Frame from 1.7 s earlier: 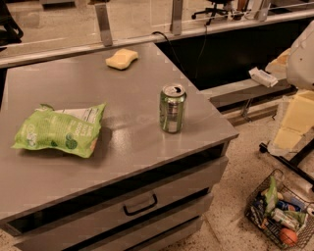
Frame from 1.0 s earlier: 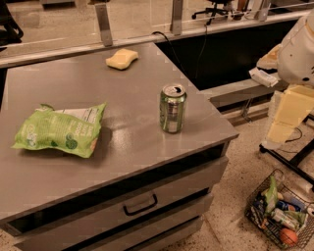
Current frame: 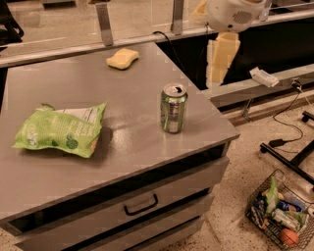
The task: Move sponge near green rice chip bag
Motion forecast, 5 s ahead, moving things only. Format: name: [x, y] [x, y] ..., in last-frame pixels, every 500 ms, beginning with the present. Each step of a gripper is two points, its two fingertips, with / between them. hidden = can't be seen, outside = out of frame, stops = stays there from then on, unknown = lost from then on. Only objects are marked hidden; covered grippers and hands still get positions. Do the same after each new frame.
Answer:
robot gripper: [212, 86]/[192, 16] [196, 75]/[180, 8] [185, 65]/[171, 4] [174, 59]/[162, 4] [156, 59]/[148, 10] [144, 58]/[139, 16] [141, 59]/[141, 18] [136, 58]/[142, 21] [126, 54]/[141, 25] [120, 53]/[139, 28] [120, 57]/[138, 31]

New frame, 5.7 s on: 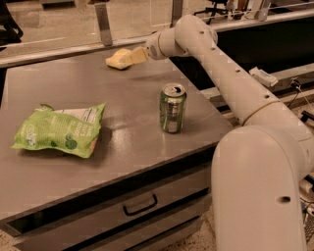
yellow sponge: [122, 59] [122, 59] [122, 59] [122, 59] [121, 58] [121, 58] [123, 56] [124, 50] [124, 43] [117, 49] [109, 54]
robot gripper: [120, 63]/[136, 34] [121, 68]/[133, 38] [118, 71]/[129, 42] [115, 71]/[124, 45] [117, 69]/[124, 49] [119, 67]/[123, 52] [122, 66]/[125, 52] [124, 60]/[127, 46] [125, 52]/[127, 39] [119, 56]/[119, 44] [114, 59]/[112, 49]

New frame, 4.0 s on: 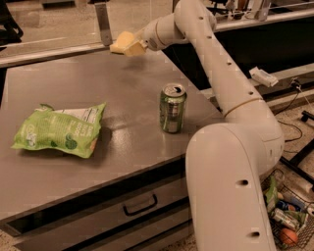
yellow sponge: [124, 43] [117, 49] [109, 54] [103, 60] [101, 63] [98, 67] [96, 76] [92, 87] [89, 96] [91, 100] [92, 102]
robot gripper: [125, 52]/[127, 39] [119, 56]/[119, 44] [114, 59]/[112, 49] [109, 64]/[105, 54] [107, 67]/[103, 57] [105, 71]/[101, 61] [104, 79]/[98, 70] [101, 90]/[95, 80] [98, 100]/[92, 88] [103, 109]/[86, 76] [106, 106]/[81, 59]

